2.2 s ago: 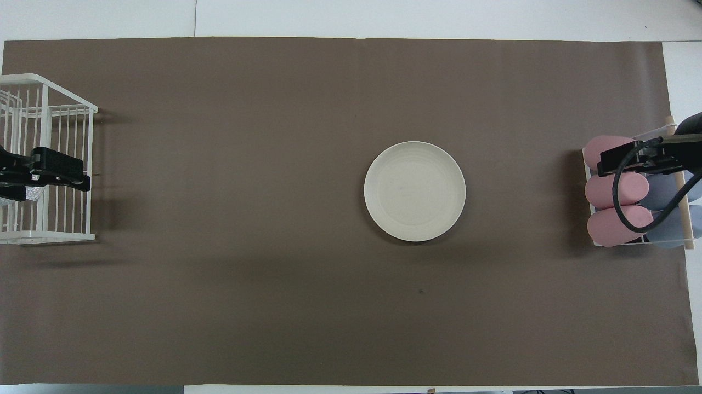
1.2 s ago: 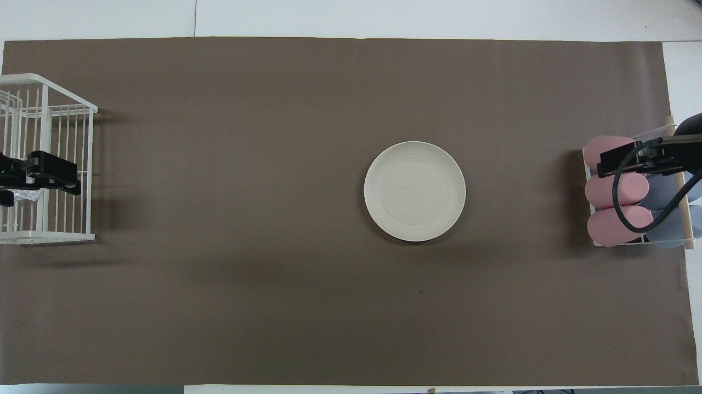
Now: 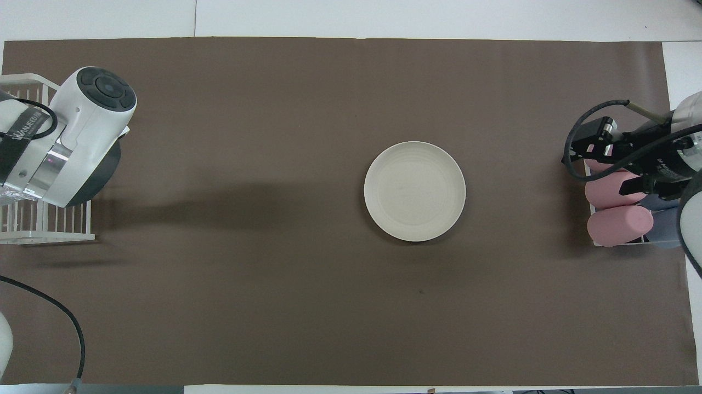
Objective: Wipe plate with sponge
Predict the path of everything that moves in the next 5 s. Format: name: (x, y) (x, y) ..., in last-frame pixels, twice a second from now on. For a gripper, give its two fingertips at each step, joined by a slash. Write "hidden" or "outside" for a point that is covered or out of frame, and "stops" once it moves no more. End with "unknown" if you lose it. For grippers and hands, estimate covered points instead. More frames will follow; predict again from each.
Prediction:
silver mesh sponge: (24, 194) (24, 194) (24, 194) (29, 193) (62, 192) (132, 193) (196, 202) (236, 234) (268, 245) (291, 251) (288, 253)
robot's left gripper: (66, 184)/(6, 178) (57, 187)/(9, 183) (31, 188)/(29, 188) (28, 180)/(25, 180) (63, 177)/(61, 177) (111, 175)/(109, 177) (181, 195)/(180, 197) (225, 240)/(225, 241) (255, 249)/(255, 250) (264, 255)/(265, 255) (265, 256)/(265, 257)
robot's right gripper: (622, 185)/(567, 157) (585, 201)/(539, 159) (558, 218)/(522, 167) (545, 226)/(509, 175) (517, 238)/(494, 181) (497, 251)/(476, 193) (486, 255)/(465, 197) (438, 250)/(428, 189) (385, 272)/(381, 211) (327, 283)/(329, 222) (315, 297)/(317, 239)

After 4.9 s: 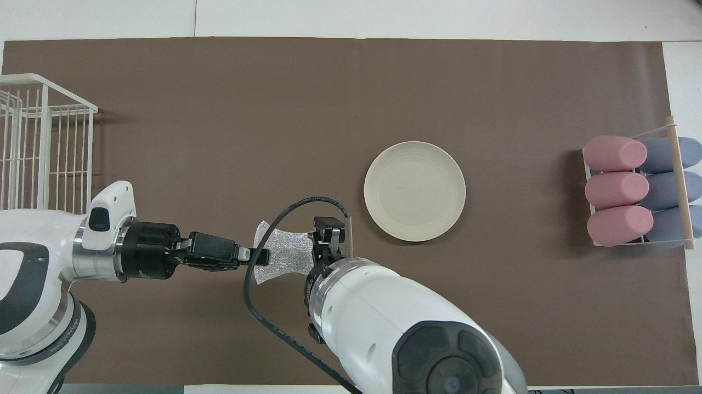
silver mesh sponge: (288, 253) (288, 255) (284, 259) (286, 259) (298, 250) (326, 233) (367, 208) (411, 192) (401, 197) (390, 200) (422, 187)
robot's left gripper: (265, 256)/(265, 256) (264, 259)/(265, 259) (265, 261)/(265, 262) (265, 266)/(266, 267) (250, 274)/(246, 278) (205, 270)/(191, 275) (175, 261)/(147, 268) (132, 245)/(89, 252) (95, 245)/(42, 250) stops
robot's right gripper: (314, 297)/(317, 238) (310, 289)/(313, 233) (306, 265)/(306, 254) (307, 263)/(307, 257) (317, 253)/(317, 247) (376, 200)/(375, 195) (398, 196)/(396, 193) (437, 182)/(435, 179) (408, 193)/(407, 190) (404, 193)/(402, 190) (439, 178)/(436, 175)

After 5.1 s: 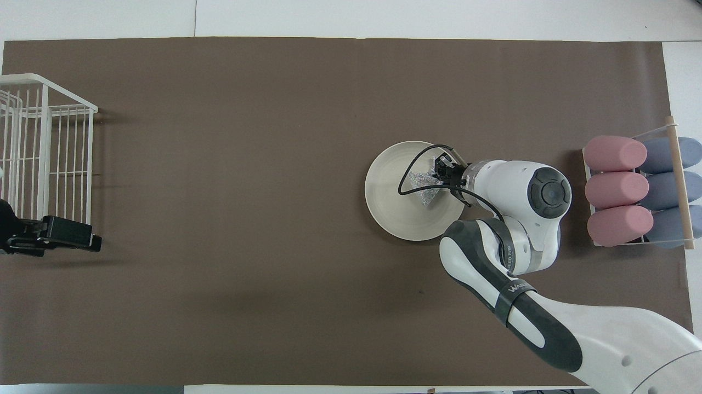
silver mesh sponge: (426, 185) (389, 201) (380, 204) (372, 200) (374, 197) (366, 207) (361, 212) (361, 212) (361, 213) (362, 215) (364, 219)
robot's left gripper: (94, 245)/(41, 250) (94, 244)/(41, 250) (94, 244)/(40, 250) (94, 244)/(40, 250) (94, 244)/(41, 252) (123, 236)/(91, 254) (204, 206)/(200, 237) (323, 192)/(322, 232) (343, 184)/(342, 227) (358, 175)/(356, 205) (363, 198)/(362, 201)
robot's right gripper: (438, 178)/(436, 176) (404, 193)/(402, 190) (396, 201)/(394, 197) (390, 193)/(389, 189) (399, 200)/(398, 195) (385, 213)/(384, 207) (386, 213)/(385, 207) (386, 213)/(385, 207) (388, 212)/(386, 207) (386, 215)/(385, 209) (388, 218)/(386, 212)

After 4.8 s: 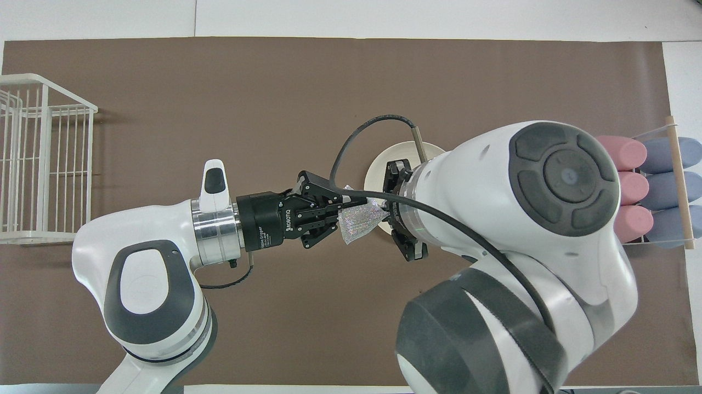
silver mesh sponge: (363, 218) (365, 221) (379, 218) (363, 224) (289, 233) (185, 237) (129, 240) hidden hidden hidden hidden
robot's left gripper: (363, 193)/(362, 201) (363, 199)/(362, 202) (362, 199)/(362, 202) (333, 207)/(332, 210) (258, 220)/(256, 223) (176, 216)/(173, 217) (89, 209)/(85, 210) (19, 165)/(15, 165) (20, 146)/(16, 145) (27, 145)/(21, 145) (50, 144)/(1, 143)
robot's right gripper: (387, 215)/(386, 210) (389, 221)/(387, 211) (462, 218)/(436, 172) (587, 213)/(538, 177) (671, 189)/(611, 177) (688, 179)/(624, 175) (691, 188)/(628, 187) (674, 190)/(612, 191) (667, 189)/(607, 192) (674, 186)/(614, 188) (681, 187)/(621, 187)

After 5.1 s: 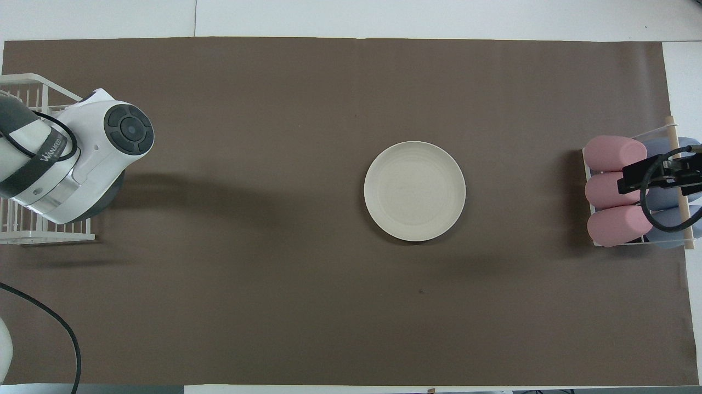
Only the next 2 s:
silver mesh sponge: hidden hidden (18, 170) (21, 160) (24, 151)
robot's left gripper: (53, 144)/outside (64, 139)/(3, 145) (59, 149)/outside (70, 192)/(5, 210) (86, 188)/(25, 205)

